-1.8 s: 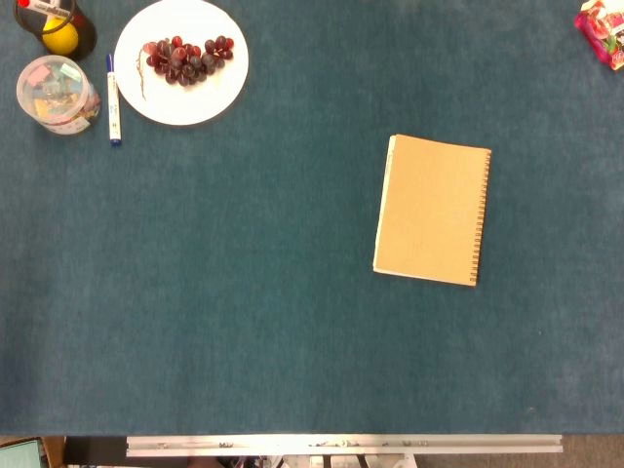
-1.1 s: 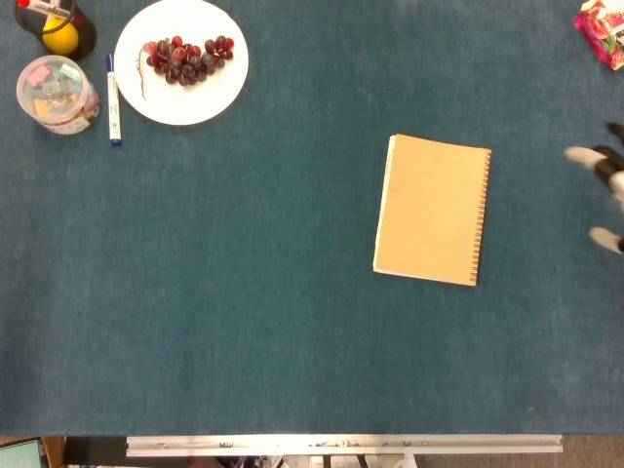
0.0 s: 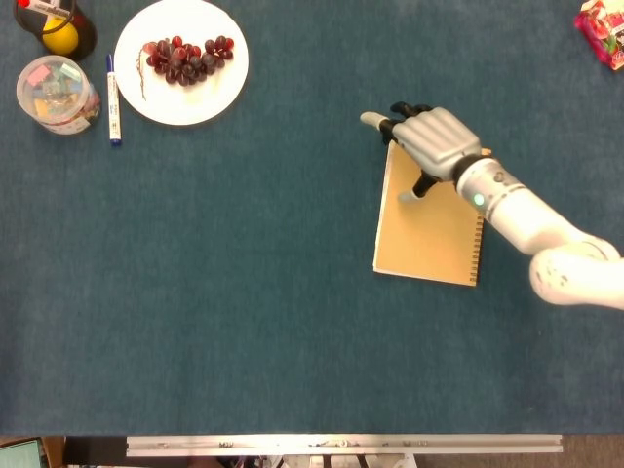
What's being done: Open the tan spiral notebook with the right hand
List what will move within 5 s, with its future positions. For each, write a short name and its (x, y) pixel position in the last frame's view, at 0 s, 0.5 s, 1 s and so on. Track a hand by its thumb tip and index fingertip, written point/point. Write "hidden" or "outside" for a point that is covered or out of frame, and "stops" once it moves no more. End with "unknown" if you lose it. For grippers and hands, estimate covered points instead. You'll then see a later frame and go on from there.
tan spiral notebook: (433, 210) (452, 232) (468, 245) (475, 247) (475, 247) (474, 246) (457, 227) (448, 215) (448, 215) (448, 215) (446, 222)
five-fingered robot hand: (400, 198)/(362, 117) (430, 216)/(389, 134) (472, 231)/(426, 146) (523, 270)/(466, 192) (514, 299)/(450, 233) (499, 304)/(430, 244) (460, 286)/(396, 223) (433, 249)/(379, 175) (464, 215)/(423, 129) (492, 202)/(460, 113) (502, 212)/(470, 122)

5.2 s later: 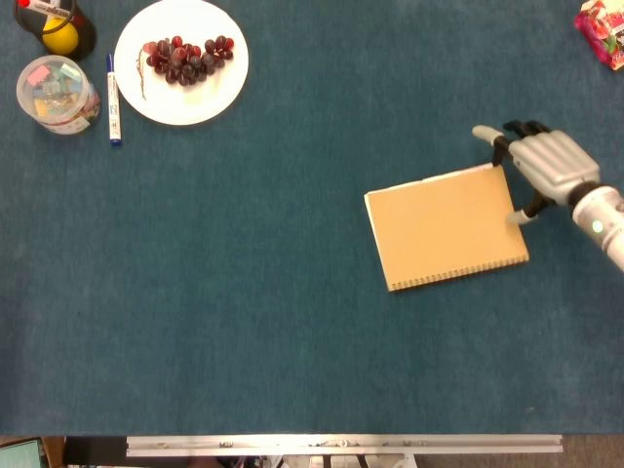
tan spiral notebook: (446, 227) (426, 264) (426, 264) (426, 264) (428, 263) (444, 255) (473, 245) (473, 245) (473, 245) (465, 247) (429, 249)
five-fingered robot hand: (507, 219)/(474, 130) (525, 295)/(480, 206) (475, 290)/(414, 209) (395, 316)/(321, 255) (390, 330)/(310, 279) (404, 305)/(330, 250) (464, 258)/(400, 188) (535, 232)/(478, 155) (547, 244)/(485, 176) (537, 258)/(468, 201) (486, 286)/(414, 231)

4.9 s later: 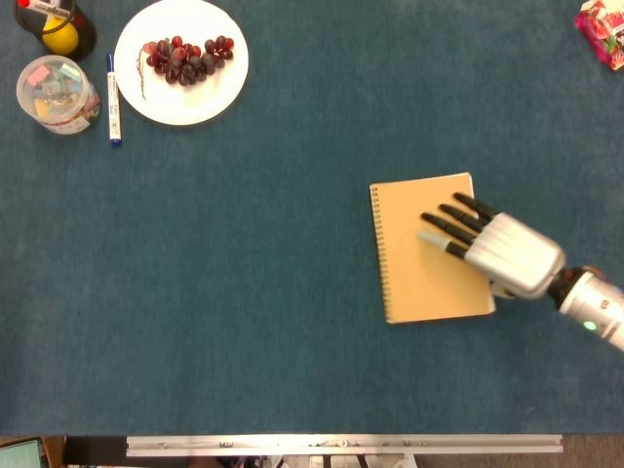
tan spiral notebook: (432, 249) (418, 251) (418, 251) (418, 250) (413, 249) (399, 244) (386, 240) (399, 234) (471, 232) (499, 236) (471, 238)
five-fingered robot hand: (490, 287)/(418, 233) (468, 286)/(399, 223) (476, 270)/(417, 228) (479, 275)/(430, 241) (465, 271)/(423, 241) (449, 265)/(421, 242) (432, 259)/(411, 242) (445, 246)/(427, 229) (501, 238)/(482, 221) (460, 246)/(442, 235) (388, 253)/(361, 242)

